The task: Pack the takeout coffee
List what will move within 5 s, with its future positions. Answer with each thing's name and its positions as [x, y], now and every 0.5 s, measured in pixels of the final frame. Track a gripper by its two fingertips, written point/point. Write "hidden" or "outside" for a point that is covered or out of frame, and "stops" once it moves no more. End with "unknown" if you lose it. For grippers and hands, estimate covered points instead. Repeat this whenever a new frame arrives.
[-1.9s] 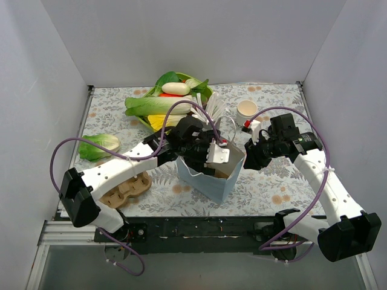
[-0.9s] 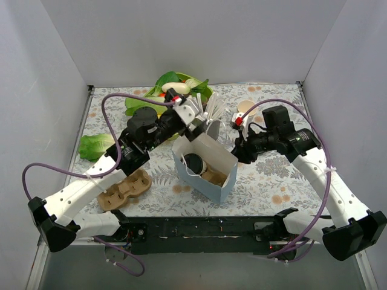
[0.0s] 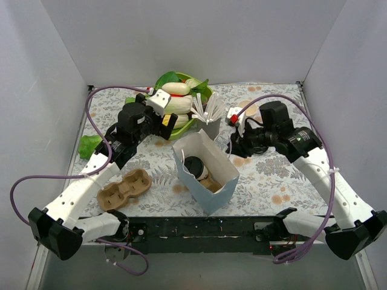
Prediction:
robot's left gripper: [152, 108]/[174, 121] [155, 105]/[176, 119] [146, 100]/[169, 111] [154, 107]/[175, 120] [159, 112]/[179, 124] [167, 118]/[184, 131] [174, 127]/[187, 138] [178, 136]/[183, 141] [181, 142]/[182, 143] stops
robot's right gripper: [226, 151]/[228, 145] [219, 112]/[220, 109] [197, 162]/[197, 162] [196, 160]/[196, 160] [195, 161]/[195, 161] [195, 161]/[195, 161] [193, 156]/[193, 156] [199, 165]/[199, 165] [194, 162]/[194, 162] [195, 160]/[195, 160] [198, 157]/[198, 157]

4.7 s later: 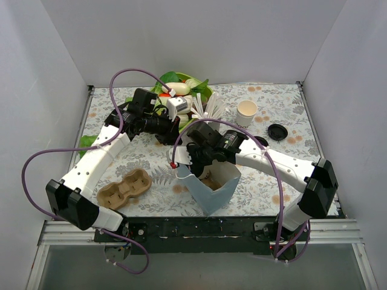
robot's left gripper: [182, 142]/[183, 143] [182, 142]/[182, 142] [182, 142]/[183, 143] [182, 142]/[183, 143] [182, 138]/[184, 141] [180, 130]/[189, 141] [176, 91]/[192, 107] [163, 95]/[181, 111] [161, 97]/[180, 112] stops
robot's right gripper: [196, 159]/[196, 159] [199, 156]/[199, 156] [205, 156]/[205, 156] [204, 157]/[204, 157] [203, 156]/[203, 156] [201, 141]/[201, 141] [223, 65]/[234, 53] [219, 100]/[227, 95] [223, 103]/[230, 100] [225, 105]/[228, 104] [227, 103]/[227, 103]

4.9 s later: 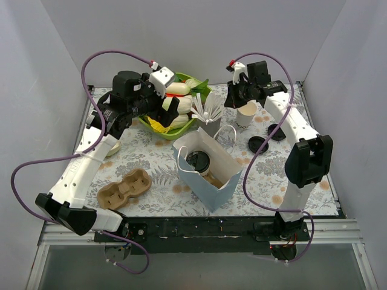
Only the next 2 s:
white wrapped straw: [216, 111] [225, 81] [224, 123] [232, 155] hidden
robot's left gripper: [160, 98]/[179, 114] [158, 99]/[177, 113] [157, 97]/[176, 111] [156, 96]/[176, 109] [151, 92]/[172, 102]
robot's right gripper: [226, 104]/[226, 104] [241, 77]/[241, 77] [258, 115]/[258, 115] [254, 148]/[254, 148] [246, 106]/[264, 89]

